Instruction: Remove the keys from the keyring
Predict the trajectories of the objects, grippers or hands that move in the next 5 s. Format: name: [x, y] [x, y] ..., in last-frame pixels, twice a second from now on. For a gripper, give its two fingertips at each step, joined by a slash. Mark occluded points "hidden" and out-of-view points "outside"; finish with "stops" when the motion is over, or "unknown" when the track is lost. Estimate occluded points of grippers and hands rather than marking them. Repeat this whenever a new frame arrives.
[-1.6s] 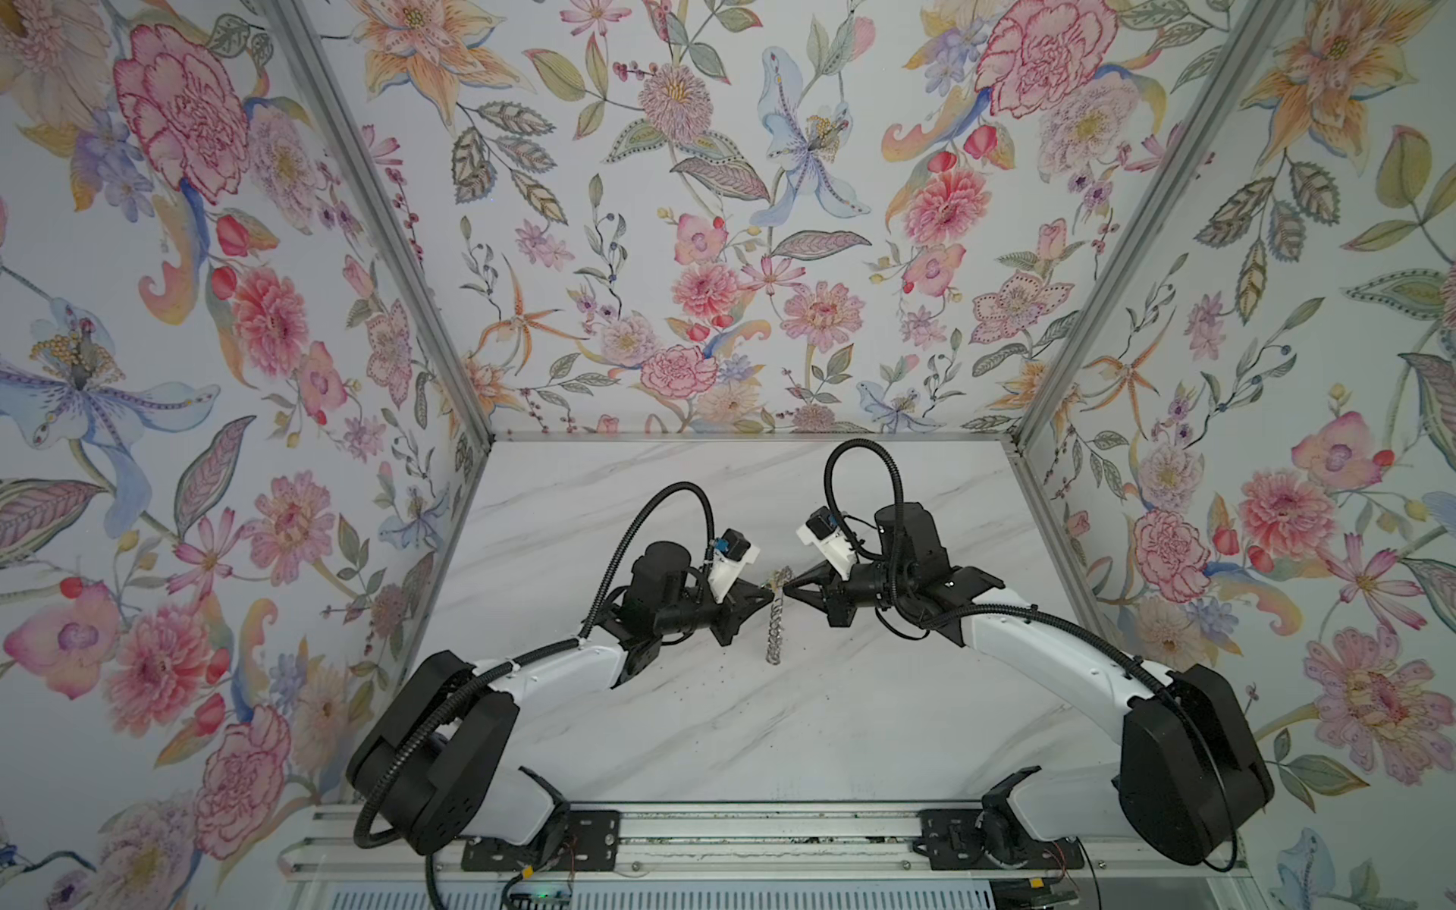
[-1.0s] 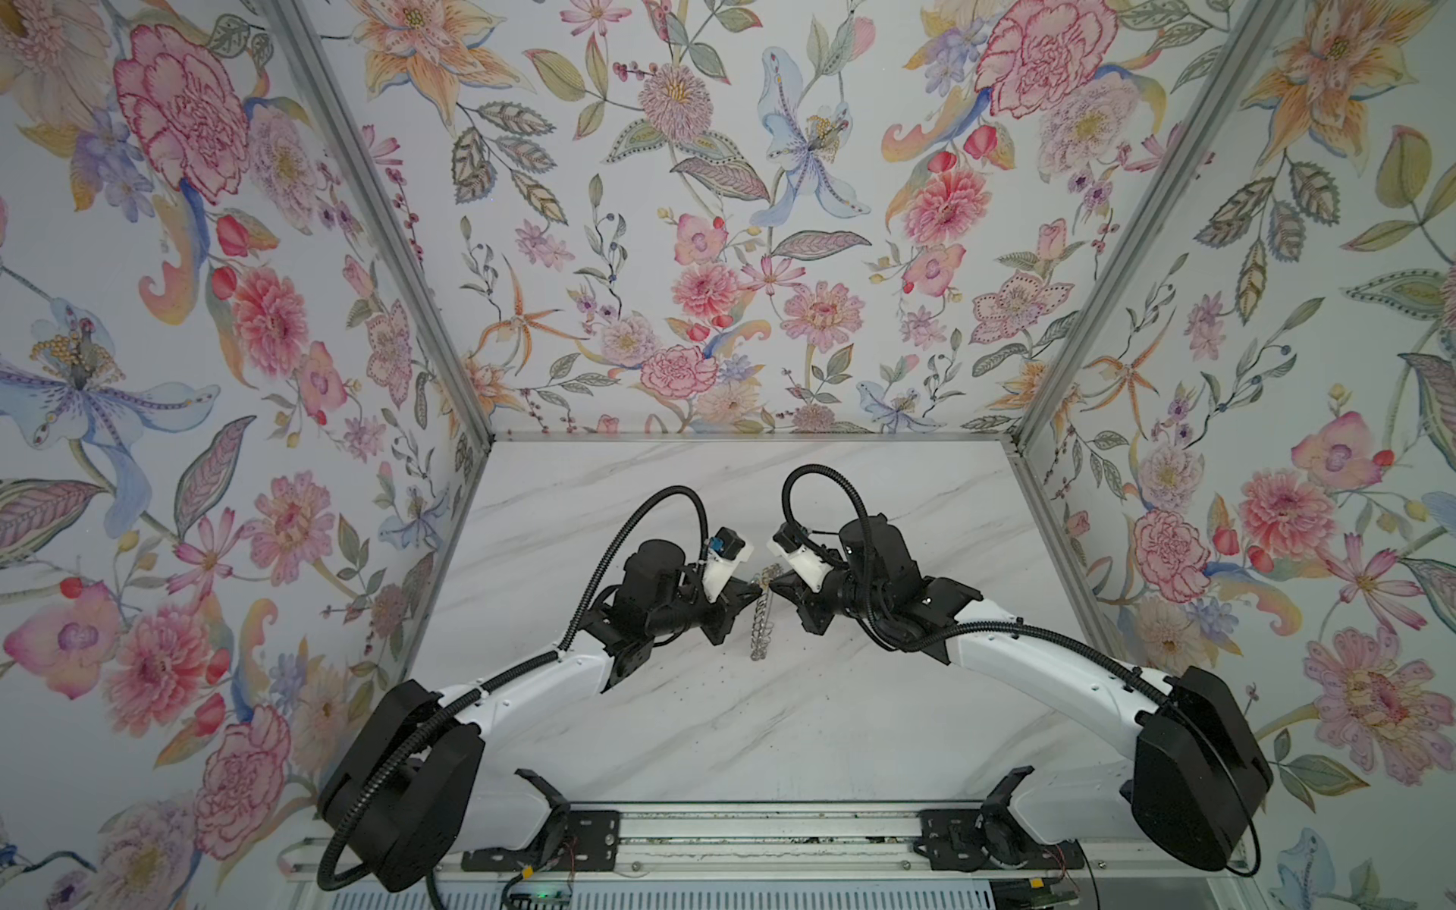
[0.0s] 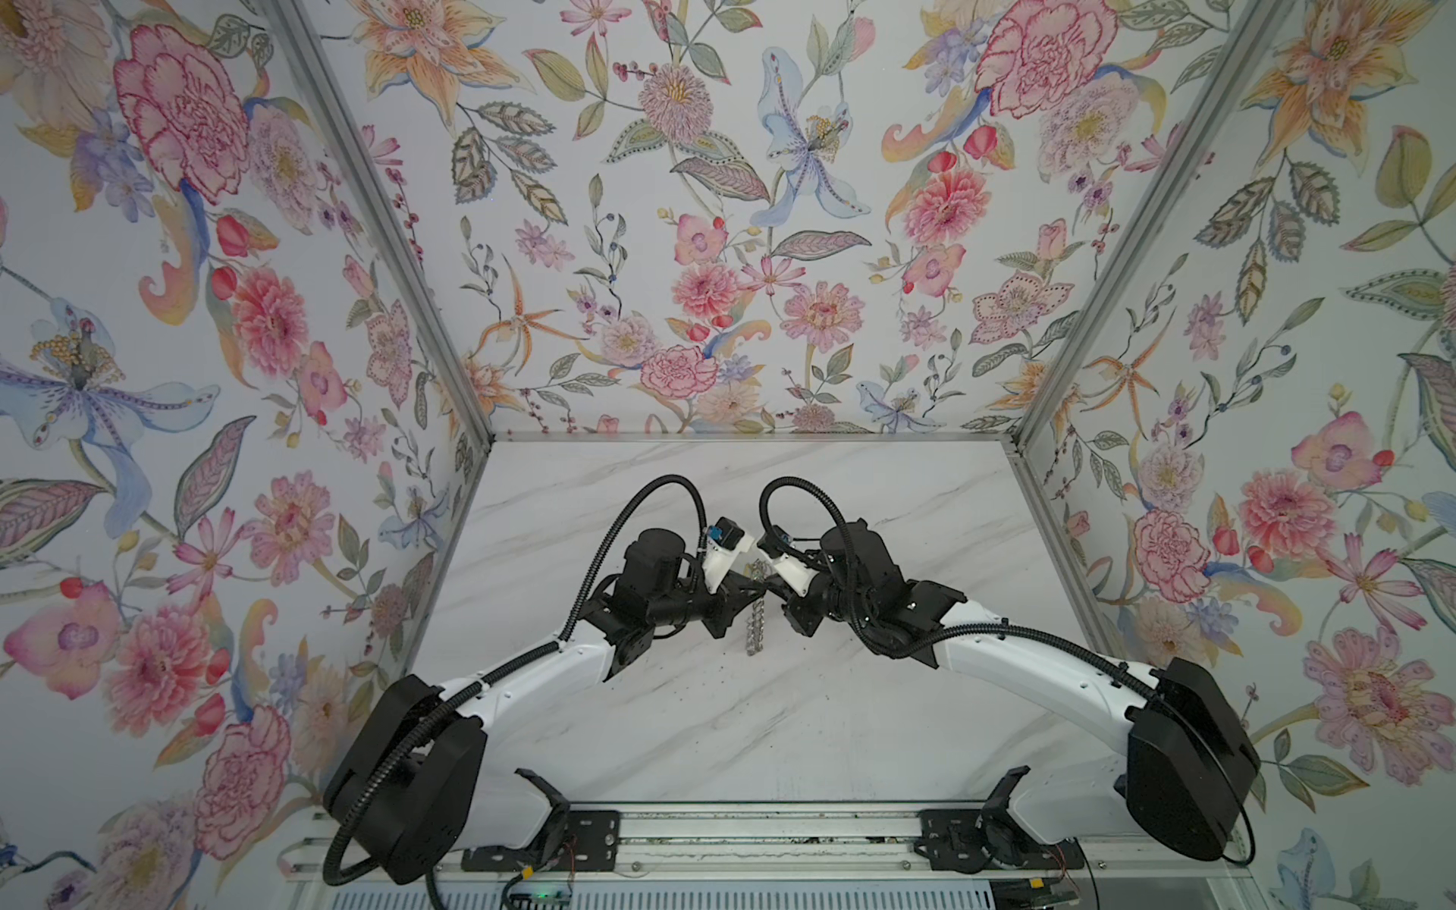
robot's left gripper: [766, 590]/[767, 591] [767, 592]/[768, 593] [766, 590]/[767, 591] [771, 594]/[771, 595] [778, 592]/[778, 593] [774, 591]/[775, 592] [776, 593]/[776, 593] [773, 590]/[773, 591] [770, 602]/[771, 602] [759, 624]/[760, 625] [756, 612]/[756, 612]
robot's right gripper: [766, 581]/[766, 581] [771, 582]/[771, 582] [774, 574]/[774, 573] [812, 563]/[812, 563] [803, 578]/[803, 578] [782, 595]/[787, 588] [773, 601]/[778, 592] [771, 593]/[778, 582] [771, 603]/[778, 592] [777, 596]/[785, 586] [765, 602]/[773, 590]

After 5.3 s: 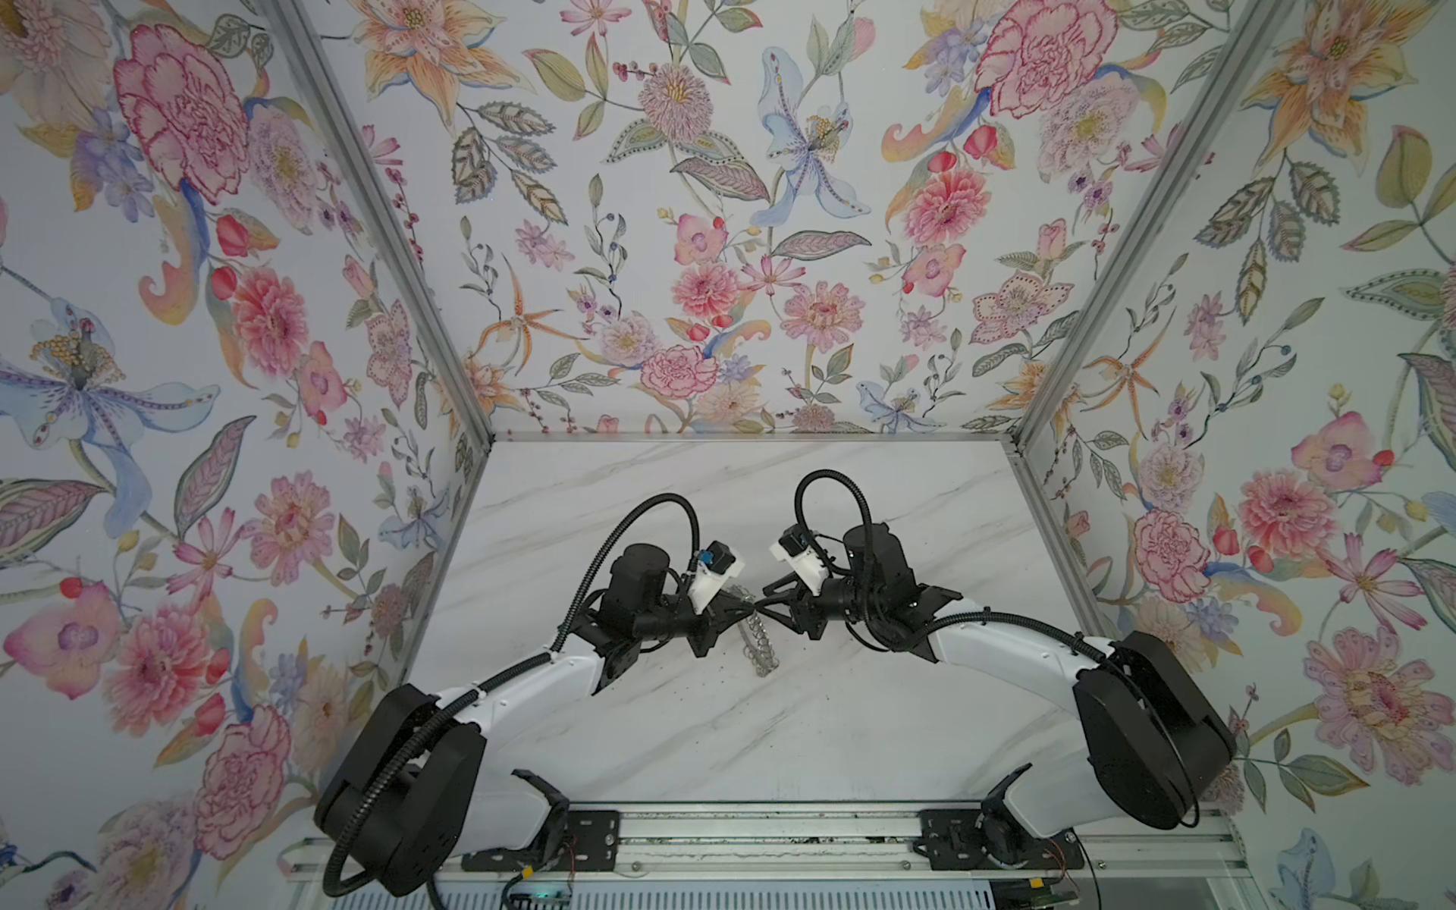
robot's left gripper: [751, 608]/[752, 609] [745, 606]/[746, 606] [721, 613]/[721, 614] [716, 621]/[716, 621] [711, 628]/[711, 629] [703, 624]/[704, 624] [706, 616]/[707, 616] [719, 607]/[719, 608] [724, 594]/[725, 594] stops
robot's right gripper: [756, 604]/[763, 591] [742, 608]/[750, 594] [721, 616]/[727, 601] [721, 605]/[726, 594] [727, 623]/[733, 612] [712, 621]/[718, 609] [737, 630]/[744, 620] [740, 618]/[749, 611] [732, 604]/[736, 602] [729, 598]/[732, 598] [729, 596]/[735, 586]

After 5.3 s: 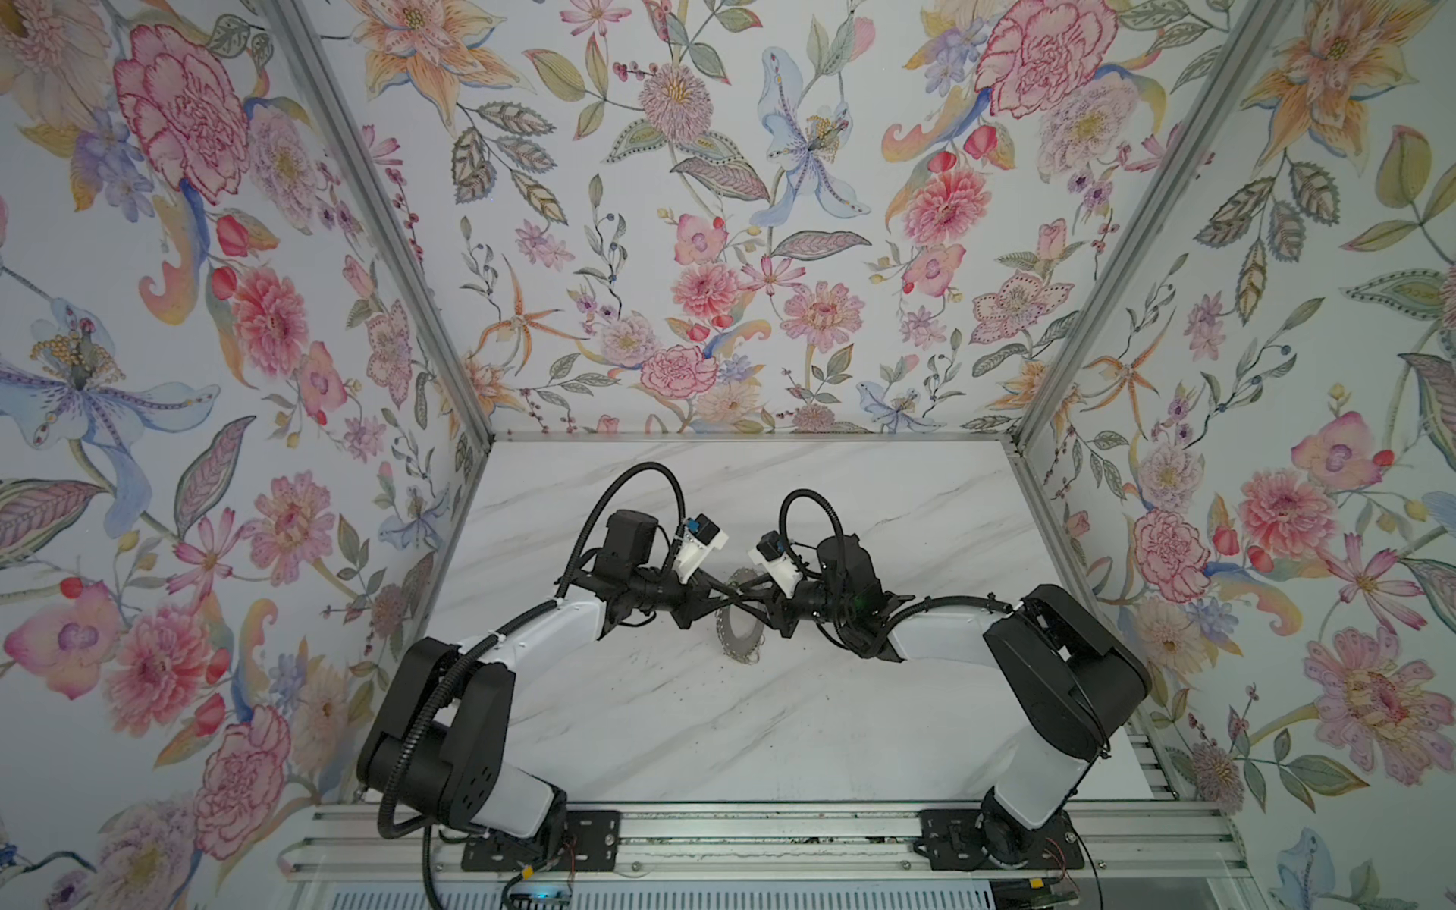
large metal keyring disc with small rings and keys: [742, 617] [756, 627] [769, 632] [772, 638] [773, 642] [771, 642] [769, 639] [768, 638] stops
robot's right gripper: [734, 598]/[740, 587] [744, 588]/[750, 577] [762, 609]/[768, 598] [767, 608]/[774, 595] [755, 611]/[763, 597] [760, 614]/[768, 600] [758, 619]/[766, 603] [753, 612]/[759, 600] [752, 610]/[756, 602] [756, 598]/[757, 595] [759, 595]/[759, 595]

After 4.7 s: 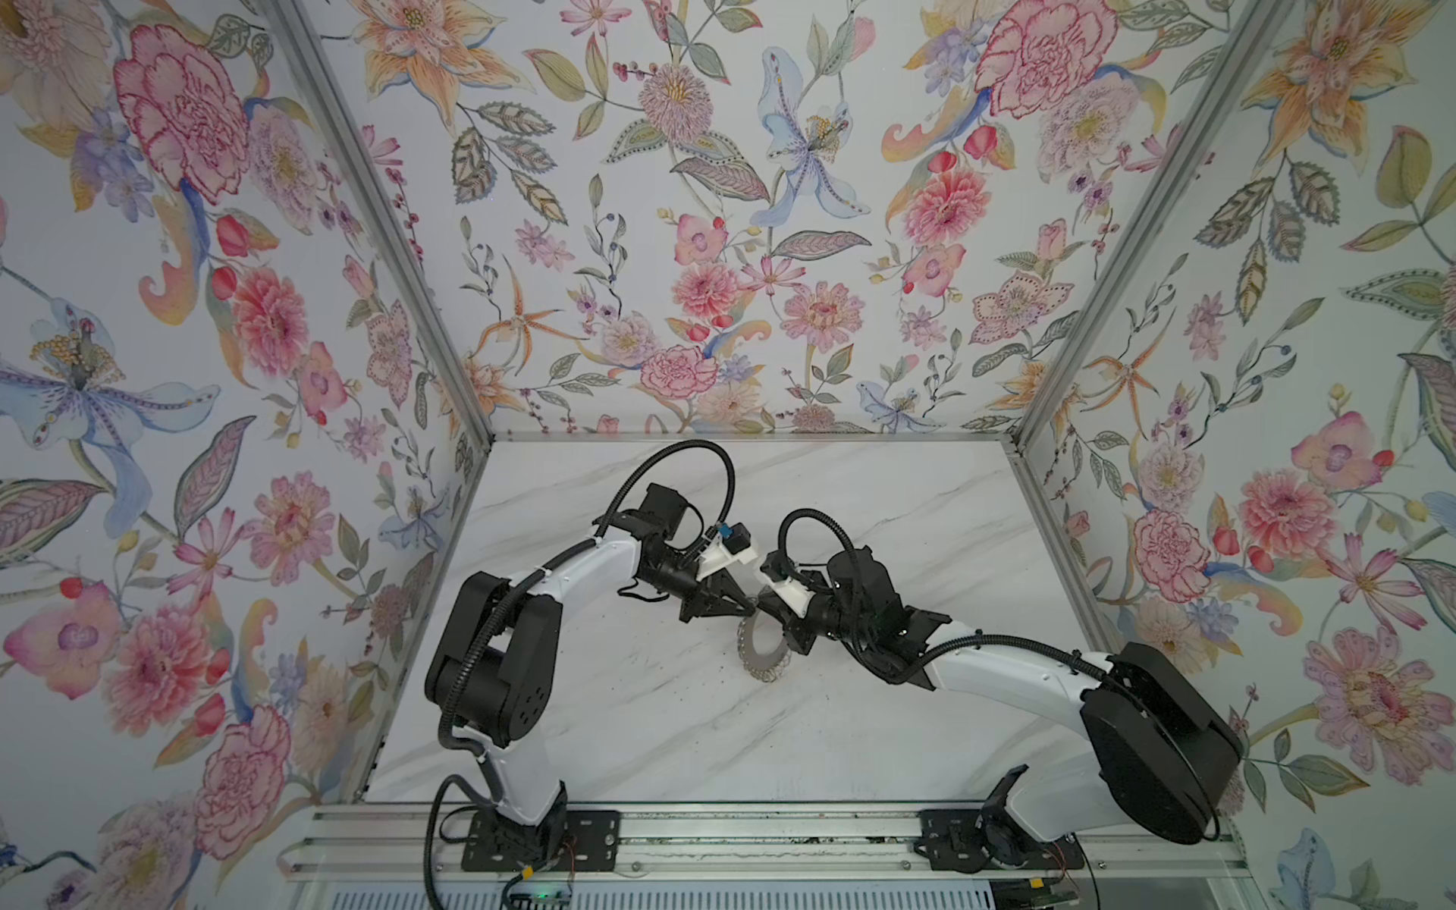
large metal keyring disc with small rings and keys: [764, 635] [759, 624] [753, 612] [749, 604] [749, 607] [757, 608] [750, 602] [775, 608] [792, 621] [767, 595] [764, 609]
robot's left gripper: [755, 612]/[754, 612] [752, 601]/[752, 601] [749, 595]/[750, 595] [755, 595]/[755, 596] [745, 586]/[746, 587] [742, 582]/[742, 583] [744, 572]/[744, 573] [765, 597]/[765, 598] stops
robot's right gripper: [755, 599]/[755, 599] [761, 590]/[761, 590] [762, 584]/[762, 584] [768, 584]/[768, 584] [764, 584]/[764, 584] [760, 583]/[760, 583] [758, 578]/[758, 578] [760, 586]/[760, 586] [770, 577]/[770, 577] stops

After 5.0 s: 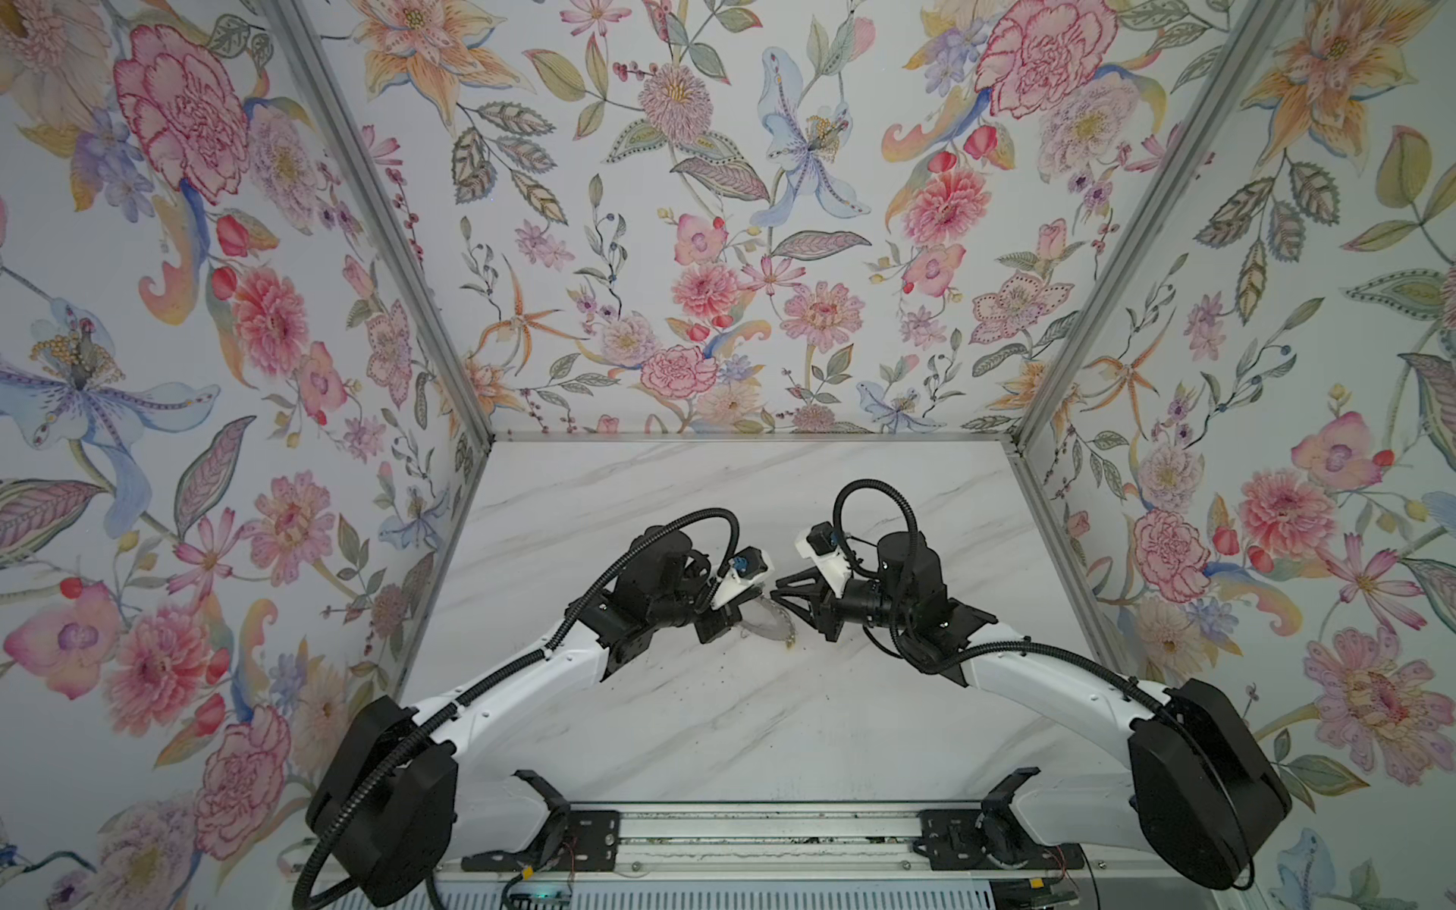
large metal keyring disc with small rings and keys: [764, 607] [760, 616] [748, 609] [740, 604] [745, 607] [751, 609] [762, 605] [768, 607] [761, 617] [753, 625] [753, 634]
robot's right gripper: [771, 594]/[775, 584] [762, 605]/[767, 594] [758, 597]/[760, 592] [760, 591]/[760, 591] [766, 584]/[766, 584] [766, 586]/[766, 586] [771, 582]/[771, 582] [776, 579]/[776, 579] [780, 577]/[780, 577] [799, 565]/[799, 565] [766, 608]/[774, 596]

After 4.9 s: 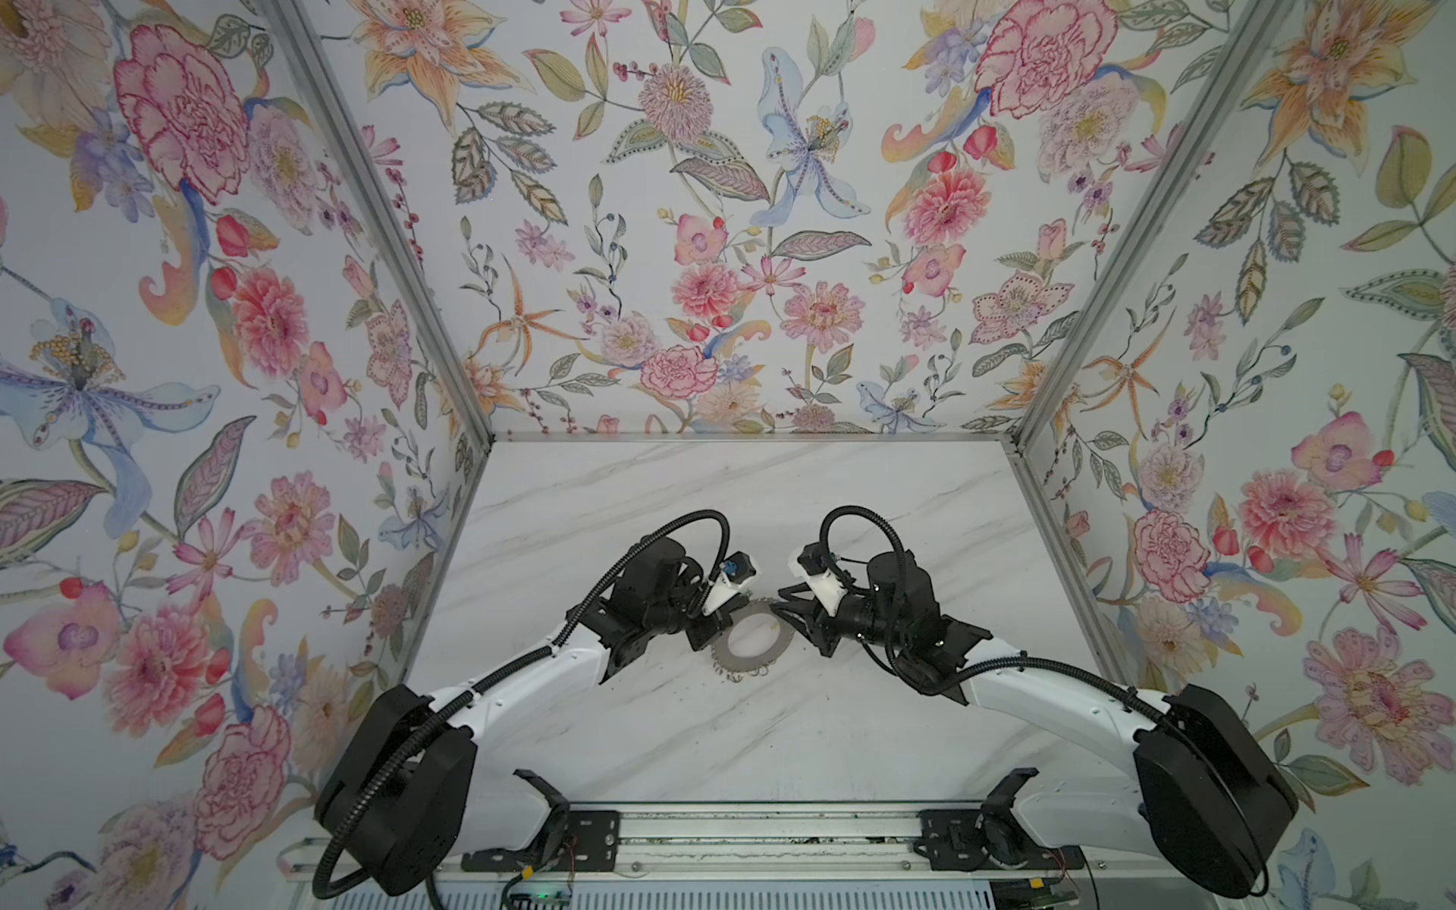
robot's right gripper: [771, 605]/[778, 593] [750, 606]/[756, 594] [745, 601]/[746, 598] [748, 591]/[748, 591] [755, 583]/[755, 583] [760, 581]/[760, 581] [764, 578]/[764, 578] [771, 573]/[771, 573] [792, 562]/[793, 561] [762, 607]/[770, 593] [746, 597]/[752, 585]

